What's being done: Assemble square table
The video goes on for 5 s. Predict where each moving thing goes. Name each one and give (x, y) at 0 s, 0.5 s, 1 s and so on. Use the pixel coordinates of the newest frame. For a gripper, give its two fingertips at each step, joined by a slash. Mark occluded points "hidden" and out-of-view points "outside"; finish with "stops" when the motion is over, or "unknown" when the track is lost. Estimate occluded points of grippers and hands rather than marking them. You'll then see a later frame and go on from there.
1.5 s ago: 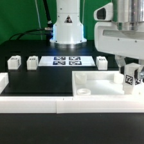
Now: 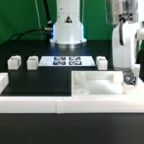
gripper: (132, 71)/(130, 80) (140, 52)/(140, 60) (140, 52)/(140, 60) (140, 53)/(140, 61) (137, 48)/(143, 54) (131, 49)/outside (111, 55)/(133, 57) (108, 61)/(130, 62) (104, 63)/(125, 62) (97, 64)/(116, 62) (94, 61)/(112, 60)

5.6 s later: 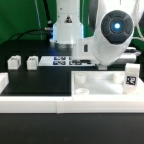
white table leg with tags: (102, 63) (100, 63) (97, 59) (94, 53) (93, 49) (90, 49) (85, 51) (82, 49) (82, 58) (82, 65) (84, 71)
gripper: (91, 63)/(110, 63) (94, 63)/(106, 64) (95, 63)/(103, 64) (91, 55)/(99, 55) (89, 52)/(98, 52) (81, 44)/(92, 44) (80, 48)/(91, 48) (76, 40)/(90, 40) (75, 43)/(88, 43) (76, 59)/(90, 60) (80, 65)/(93, 66)

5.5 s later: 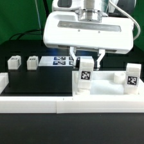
white table leg with tags: (86, 76) (83, 79) (83, 79) (83, 79) (83, 79) (83, 79) (83, 79) (83, 79) (84, 79) (86, 79) (84, 79)
gripper: (80, 68)/(93, 69) (73, 67)/(99, 70) (72, 67)/(100, 70) (62, 61)/(91, 64) (64, 58)/(94, 55) (73, 72)/(103, 70) (80, 72)/(94, 71) (76, 74)/(89, 75) (76, 73)/(83, 77) (82, 72)/(82, 75) (85, 71)/(101, 78)

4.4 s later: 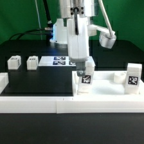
gripper: (82, 72)/(82, 75) (84, 71)/(94, 78) (82, 72)/(105, 77) (72, 73)/(100, 75) (80, 73)/(92, 75) (81, 74)/(87, 76) (87, 75)/(86, 77) (82, 75)/(89, 79) (78, 77)/(96, 79) (74, 79)/(102, 78) (78, 79)/(89, 80)

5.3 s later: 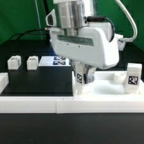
gripper: (82, 78)/(88, 81) (86, 79)/(87, 83) (75, 78)/(93, 83) (73, 75)/(102, 74) (76, 76)/(97, 75) (80, 75)/(90, 77) (85, 75)/(86, 79) (86, 74)/(84, 79) (88, 72)/(83, 83) (95, 57)/(92, 65) (95, 59)/(92, 67)

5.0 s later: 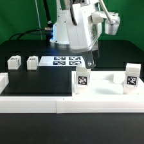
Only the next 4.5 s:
gripper: (95, 59)/(92, 67) (94, 59)/(92, 67) (88, 55)/(102, 58) (75, 60)/(101, 58) (74, 62)/(102, 59) (66, 70)/(92, 68) (63, 90)/(88, 90) (70, 90)/(80, 90) (73, 90)/(75, 90) (73, 90)/(75, 90)

